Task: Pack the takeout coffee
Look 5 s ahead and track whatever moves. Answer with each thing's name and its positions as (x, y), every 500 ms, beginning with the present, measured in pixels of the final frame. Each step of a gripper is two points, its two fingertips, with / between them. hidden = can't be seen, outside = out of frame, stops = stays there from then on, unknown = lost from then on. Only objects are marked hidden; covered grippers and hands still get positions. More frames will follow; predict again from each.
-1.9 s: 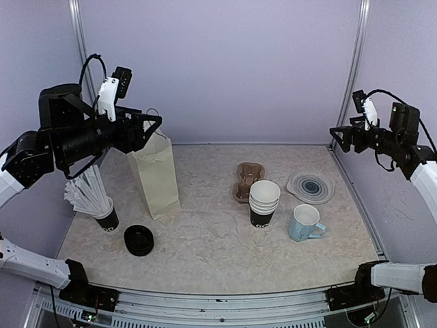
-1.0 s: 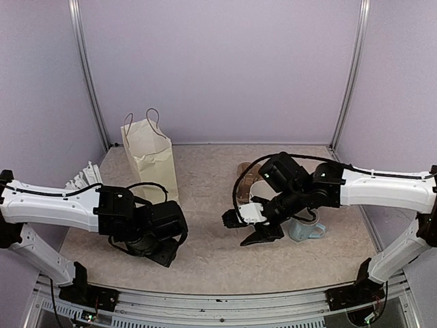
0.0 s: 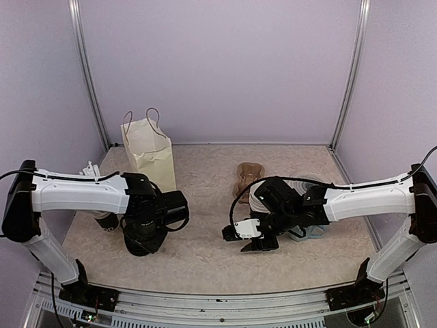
cream paper bag: (152, 166) (152, 166) (152, 166) (152, 165) (148, 165) (143, 165) stops
robot's left gripper: (140, 241)/(152, 248) (140, 244)/(150, 250) (141, 247)/(146, 251) (147, 241)/(151, 243) (140, 239)/(153, 246) (146, 236)/(155, 239) (147, 235)/(152, 237) (146, 236)/(151, 238) (145, 237)/(148, 238) (151, 232)/(154, 233) (140, 236)/(148, 239)

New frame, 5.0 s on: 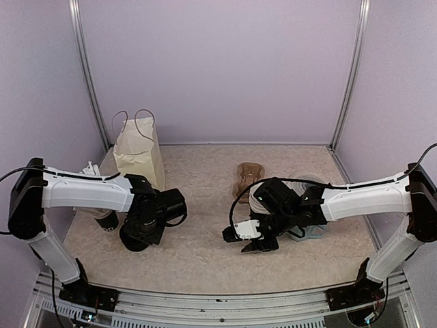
single black lid: (135, 234) (134, 233) (134, 226) (182, 202) (227, 152) (242, 151) (248, 151) (250, 153) (253, 153) (252, 175) (242, 238)
robot's left gripper: (141, 236)/(148, 238) (143, 235)/(148, 237) (145, 232)/(148, 233) (203, 208)/(205, 209) (236, 149)/(237, 150) (249, 148)/(250, 148) (255, 154)/(255, 155) (256, 156)/(256, 156) (261, 155)/(261, 156) (245, 180)/(258, 188) (179, 203)/(198, 206)
robot's right gripper: (243, 250)/(240, 238) (243, 251)/(240, 239) (243, 251)/(240, 239) (253, 219)/(251, 204) (275, 161)/(265, 151) (267, 151)/(250, 142) (260, 153)/(245, 146) (259, 156)/(247, 150) (262, 158)/(248, 152) (255, 180)/(250, 167) (248, 252)/(241, 231)

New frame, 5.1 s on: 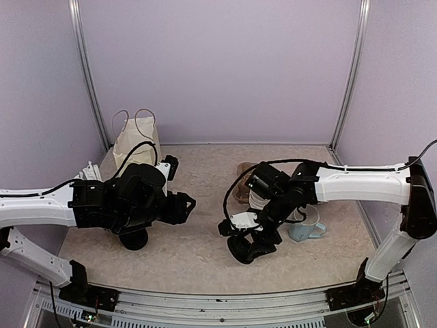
single black lid: (240, 249) (240, 268) stops
single black paper cup: (264, 199) (264, 199) (264, 199) (264, 199) (264, 199) (265, 196) (266, 194) (267, 191) (269, 183) (272, 182) (273, 182)
stack of paper cups: (263, 206) (263, 206) (263, 206) (263, 206) (263, 206) (264, 204) (265, 202) (266, 199) (267, 191) stops
robot's left gripper: (176, 200)/(195, 203) (172, 201)/(191, 204) (174, 203)/(192, 207) (179, 208)/(197, 213) (188, 213)/(205, 220) (188, 213)/(206, 220) (199, 212)/(216, 219) (231, 217)/(247, 224) (238, 215)/(253, 221) (243, 210)/(258, 213) (254, 187)/(264, 180)
robot's right gripper: (247, 258)/(240, 238) (245, 276)/(237, 258) (243, 275)/(235, 254) (252, 191)/(251, 173) (262, 197)/(262, 184) (263, 203)/(263, 196) (264, 199)/(264, 199) (267, 191)/(267, 190) (269, 174)/(269, 173) (274, 178)/(274, 178) (272, 181)/(272, 181)

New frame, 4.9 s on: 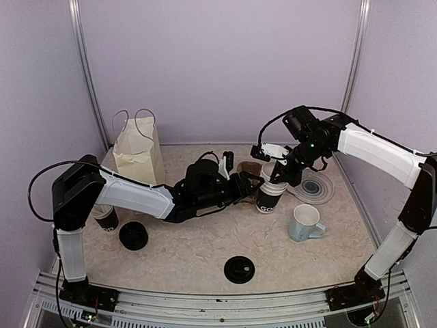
single black paper cup: (273, 182) (276, 183) (279, 178) (281, 161) (262, 188) (238, 225) (233, 232) stops
robot's left gripper: (252, 188)/(262, 181) (261, 191)/(268, 185) (266, 192)/(273, 186) (263, 192)/(272, 186) (234, 160)/(248, 153) (189, 171)/(204, 164) (186, 177)/(201, 171) (185, 179)/(200, 173) (176, 178)/(197, 173) (165, 175)/(191, 170) (165, 175)/(190, 169)
robot's right gripper: (272, 181)/(272, 180) (272, 185)/(272, 185) (277, 180)/(277, 180) (278, 163)/(278, 163) (266, 191)/(266, 190) (239, 230)/(239, 229) (235, 235)/(235, 235) (235, 236)/(234, 233) (248, 258)/(238, 238) (251, 283)/(234, 259) (248, 283)/(234, 259)

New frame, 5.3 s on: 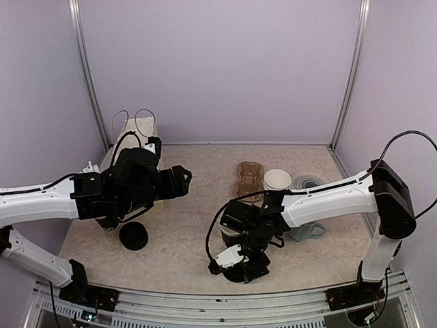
single black lid: (237, 269) (236, 269) (236, 269) (232, 253) (228, 236) (224, 220) (235, 205) (235, 217) (234, 220) stops
robot's left gripper: (166, 179)/(190, 174) (169, 179)/(193, 174) (171, 179)/(194, 174) (171, 180)/(194, 175) (171, 180)/(194, 176) (171, 183)/(194, 180) (171, 185)/(194, 181) (172, 187)/(195, 183) (172, 187)/(195, 184) (170, 192)/(193, 188) (182, 214)/(202, 211)
robot's right gripper: (246, 283)/(232, 259) (244, 281)/(230, 257) (242, 279)/(230, 257) (242, 280)/(230, 257) (242, 278)/(232, 259) (232, 230)/(222, 204) (239, 214)/(235, 194) (239, 225)/(235, 206) (238, 226)/(233, 208) (235, 230)/(231, 211) (235, 233)/(231, 209)

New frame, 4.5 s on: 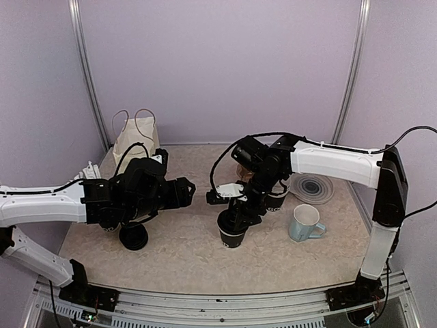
single black lid: (233, 221) (232, 221) (232, 221) (233, 221) (233, 220) (233, 216) (233, 216) (235, 219) (250, 250) (270, 288) (283, 299)
single black paper cup: (233, 230) (232, 230) (232, 230) (232, 229) (233, 228) (232, 225) (232, 224) (235, 227) (256, 252) (281, 279) (292, 289)
robot's left gripper: (171, 191)/(194, 187) (181, 213)/(200, 209) (201, 219)/(216, 216) (209, 218)/(222, 215) (208, 218)/(220, 216) (211, 214)/(221, 211) (213, 213)/(222, 210) (215, 215)/(223, 214) (212, 246)/(220, 247) (205, 239)/(225, 242) (205, 212)/(227, 217)
robot's right gripper: (236, 230)/(231, 211) (235, 233)/(231, 210) (247, 214)/(247, 195) (253, 215)/(255, 207) (249, 222)/(250, 215) (247, 223)/(248, 219) (246, 222)/(248, 220) (249, 219)/(252, 216) (244, 217)/(247, 213) (256, 219)/(255, 201) (303, 270)/(284, 242)

